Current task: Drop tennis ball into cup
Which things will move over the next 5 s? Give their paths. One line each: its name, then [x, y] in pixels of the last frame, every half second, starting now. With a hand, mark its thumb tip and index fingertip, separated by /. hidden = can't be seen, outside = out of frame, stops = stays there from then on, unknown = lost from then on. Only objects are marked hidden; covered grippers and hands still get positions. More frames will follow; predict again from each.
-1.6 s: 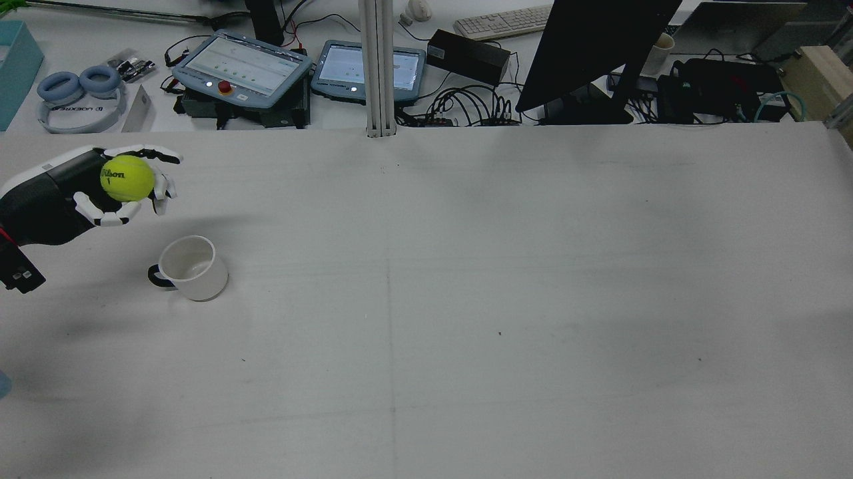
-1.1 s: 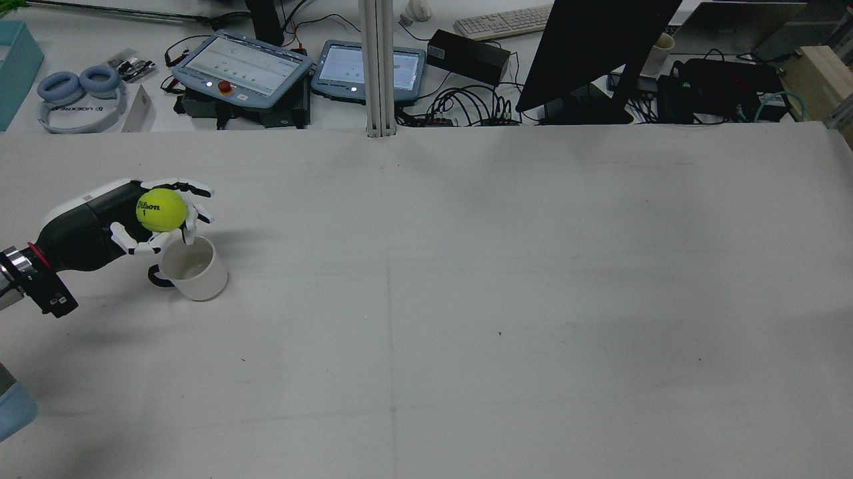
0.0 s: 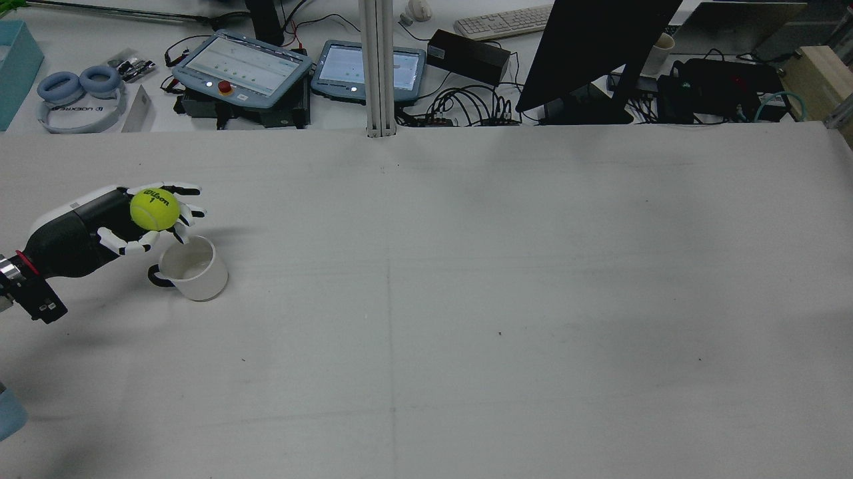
yellow tennis ball: [155, 209] [155, 207] [156, 204] [150, 199] [147, 202] [146, 213] [145, 218] [145, 219] [139, 215] [129, 214] [128, 214]
black and white robot hand: [156, 233]/[201, 192] [155, 230]/[200, 189] [154, 227]/[199, 186] [148, 223]/[193, 181] [140, 223]/[184, 180] [132, 229]/[177, 182] [131, 232]/[176, 184] [131, 233]/[176, 186] [128, 225]/[172, 178] [127, 220]/[170, 173] [130, 218]/[174, 170]

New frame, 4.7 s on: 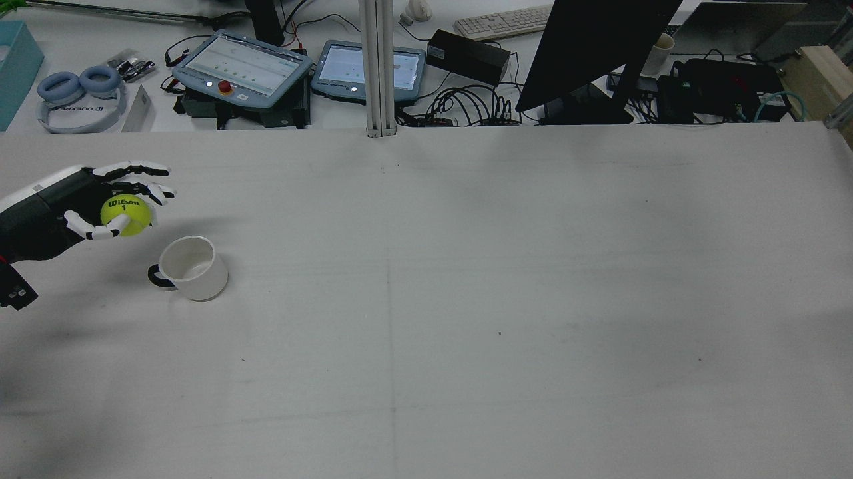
yellow tennis ball: [125, 214] [131, 215] [153, 224] [171, 228] [176, 225] [174, 224] [172, 224] [173, 221] [185, 243] [193, 263] [193, 266]
black and white robot hand: [127, 218]/[169, 172] [134, 219]/[178, 170] [155, 227]/[199, 180] [173, 232]/[216, 186] [177, 229]/[220, 183] [177, 227]/[221, 180] [177, 225]/[221, 177] [173, 221]/[217, 176] [170, 217]/[213, 173] [153, 204]/[194, 161] [92, 165]/[130, 124]

